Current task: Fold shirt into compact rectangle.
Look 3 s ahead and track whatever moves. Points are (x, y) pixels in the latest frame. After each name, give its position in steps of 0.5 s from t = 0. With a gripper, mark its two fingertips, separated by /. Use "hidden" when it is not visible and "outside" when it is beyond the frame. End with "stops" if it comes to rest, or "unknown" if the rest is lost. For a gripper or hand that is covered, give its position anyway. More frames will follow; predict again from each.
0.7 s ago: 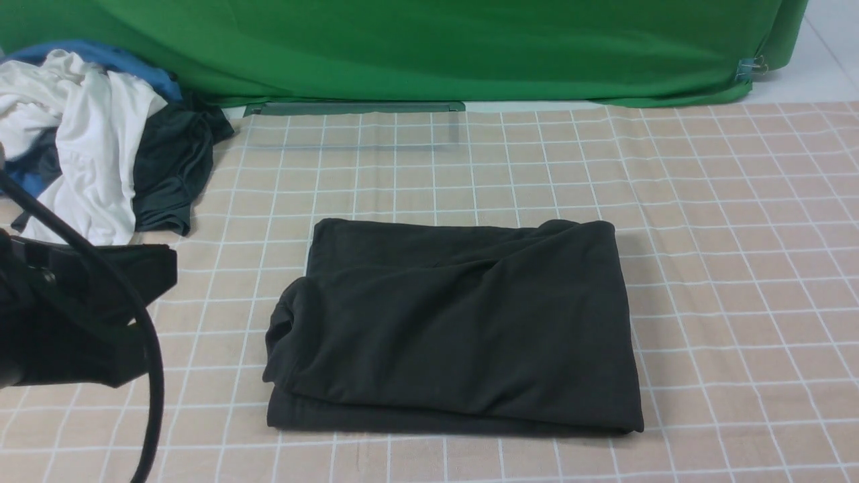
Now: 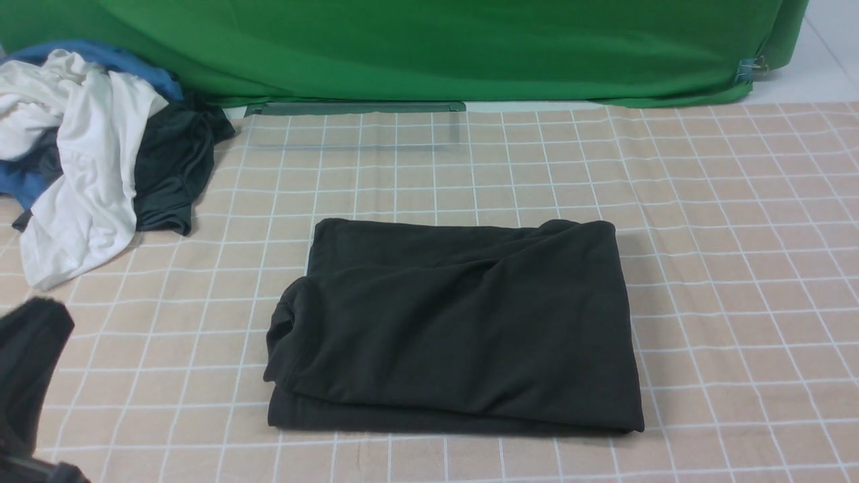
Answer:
robot's left gripper: (50, 305)/(53, 306) (47, 406)/(50, 406) stops

